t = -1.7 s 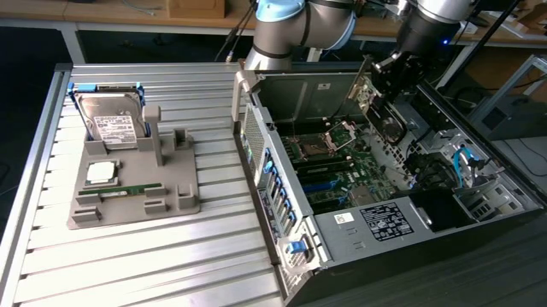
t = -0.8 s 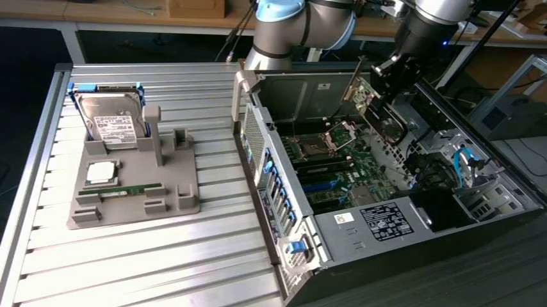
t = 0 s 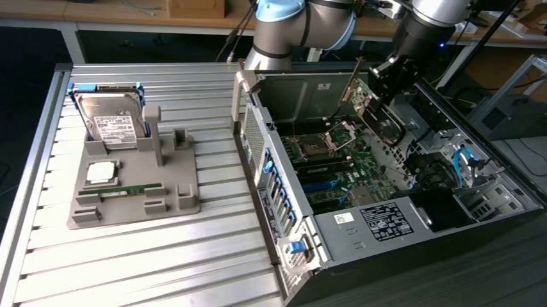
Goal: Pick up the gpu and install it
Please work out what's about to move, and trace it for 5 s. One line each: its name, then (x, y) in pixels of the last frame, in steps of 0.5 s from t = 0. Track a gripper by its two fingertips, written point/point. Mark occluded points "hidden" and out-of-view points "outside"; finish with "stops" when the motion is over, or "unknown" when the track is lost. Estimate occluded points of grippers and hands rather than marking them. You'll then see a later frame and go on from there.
gripper: (381, 106)/(375, 107) (381, 106)/(374, 108) (380, 107)/(374, 109) (379, 108)/(373, 110) (379, 109)/(372, 111) (378, 110)/(372, 112) (378, 111)/(371, 113) stops

